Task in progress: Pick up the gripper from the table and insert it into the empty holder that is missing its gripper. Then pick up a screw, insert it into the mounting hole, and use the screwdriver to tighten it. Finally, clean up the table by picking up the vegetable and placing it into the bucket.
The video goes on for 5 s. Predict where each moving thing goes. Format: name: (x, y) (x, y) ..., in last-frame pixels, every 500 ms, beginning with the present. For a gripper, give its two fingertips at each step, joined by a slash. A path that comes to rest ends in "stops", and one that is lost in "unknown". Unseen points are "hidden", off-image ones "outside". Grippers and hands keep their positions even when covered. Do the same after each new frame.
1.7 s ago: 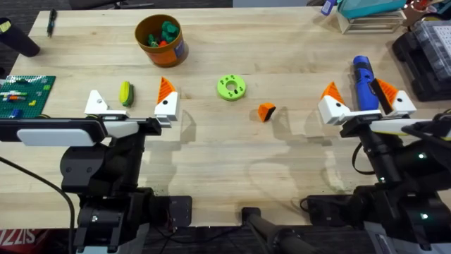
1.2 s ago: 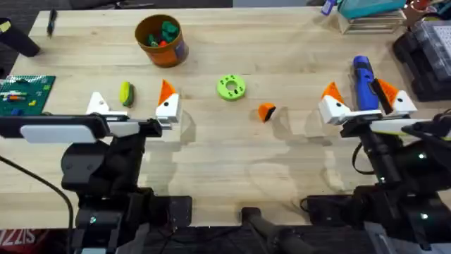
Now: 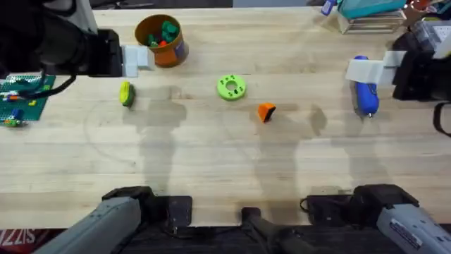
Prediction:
left gripper: (78, 68)/(151, 69) (87, 76)/(144, 79) (97, 84)/(138, 88) (97, 88)/(140, 94) (83, 77)/(154, 79) (76, 61)/(158, 55) (86, 67)/(162, 58) (110, 81)/(177, 77) (136, 89)/(197, 96) (164, 88)/(222, 114) (166, 88)/(223, 116)

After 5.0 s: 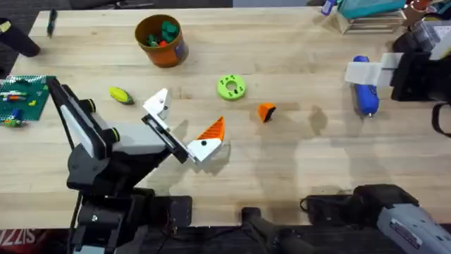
orange gripper fingertip: (266, 111) (266, 111) (266, 111) (266, 111) (266, 111) (266, 111) (266, 112) (266, 110) (257, 94) (236, 93) (217, 111)
left gripper: (166, 88)/(223, 116) (172, 91)/(227, 122) (177, 93)/(230, 128) (179, 94)/(231, 131) (179, 94)/(231, 131) (179, 94)/(231, 131) (179, 94)/(231, 131) (179, 94)/(231, 131) (180, 95)/(232, 132) (188, 99)/(235, 144) (190, 100)/(236, 147)
right gripper: (350, 83)/(417, 83) (310, 96)/(368, 89) (271, 110)/(318, 95) (254, 119)/(293, 101) (251, 124)/(285, 106) (253, 123)/(282, 107) (257, 121)/(277, 110) (263, 114)/(271, 109) (257, 93)/(264, 94) (244, 90)/(250, 97) (227, 108)/(232, 116)

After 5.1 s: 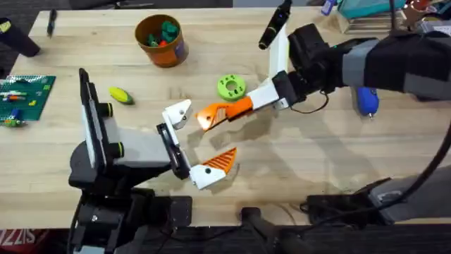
orange gripper fingertip: (213, 116) (211, 117) (204, 118) (202, 113) (198, 113) (195, 114) (189, 114) (188, 114) (189, 113) (192, 114) (195, 116)
left gripper: (190, 100)/(236, 147) (190, 100)/(236, 147) (190, 100)/(236, 147) (190, 100)/(236, 147) (190, 100)/(236, 147) (190, 100)/(236, 147) (186, 98)/(234, 142) (187, 98)/(234, 142) (187, 99)/(235, 143) (198, 104)/(236, 146) (211, 110)/(237, 151)
right gripper: (223, 112)/(228, 120) (221, 113)/(226, 121) (215, 112)/(220, 121) (212, 107)/(218, 116) (208, 108)/(214, 116) (204, 108)/(210, 117) (197, 108)/(203, 117) (196, 110)/(201, 118) (195, 110)/(200, 118) (196, 105)/(201, 114) (198, 101)/(203, 109)

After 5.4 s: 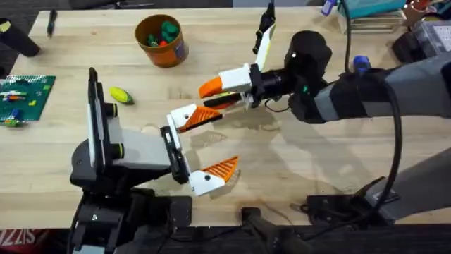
right gripper: (200, 97)/(204, 105) (222, 94)/(227, 108) (239, 95)/(252, 107) (240, 104)/(267, 101) (233, 108)/(258, 94) (233, 97)/(249, 87) (233, 96)/(247, 87) (234, 95)/(245, 87) (235, 92)/(243, 87) (236, 89)/(240, 86) (235, 86)/(238, 84)

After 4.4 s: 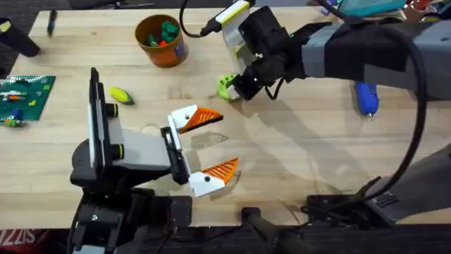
small black screw: hidden hidden hidden (230, 76) (221, 63) hidden hidden hidden hidden hidden hidden
right gripper: (237, 90)/(240, 87) (235, 87)/(238, 84) (233, 84)/(237, 82) (228, 75)/(231, 73) (213, 69)/(217, 67) (185, 106)/(188, 104) (182, 119)/(186, 117) stops

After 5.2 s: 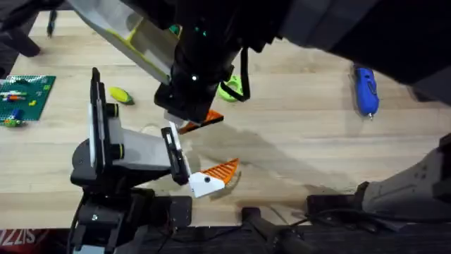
orange gripper fingertip: (199, 119) (199, 119) (199, 119) (199, 119) (199, 119) (199, 119) (199, 119) (202, 124) (205, 132) (207, 136) (208, 137)
left gripper: (223, 117)/(238, 158) (223, 117)/(238, 158) (223, 117)/(238, 158) (223, 117)/(238, 158) (223, 117)/(238, 158) (223, 117)/(238, 158) (223, 117)/(238, 158) (225, 122)/(236, 152) (228, 131)/(232, 142) (230, 134)/(231, 138) (231, 135)/(231, 138)
right gripper: (184, 120)/(187, 118) (184, 119)/(188, 117) (184, 118)/(188, 116) (184, 119)/(188, 117) (185, 119)/(188, 117) (185, 119)/(188, 117) (185, 121)/(189, 119) (185, 128)/(194, 115) (185, 138)/(202, 106) (212, 123)/(240, 91) (258, 90)/(298, 73)

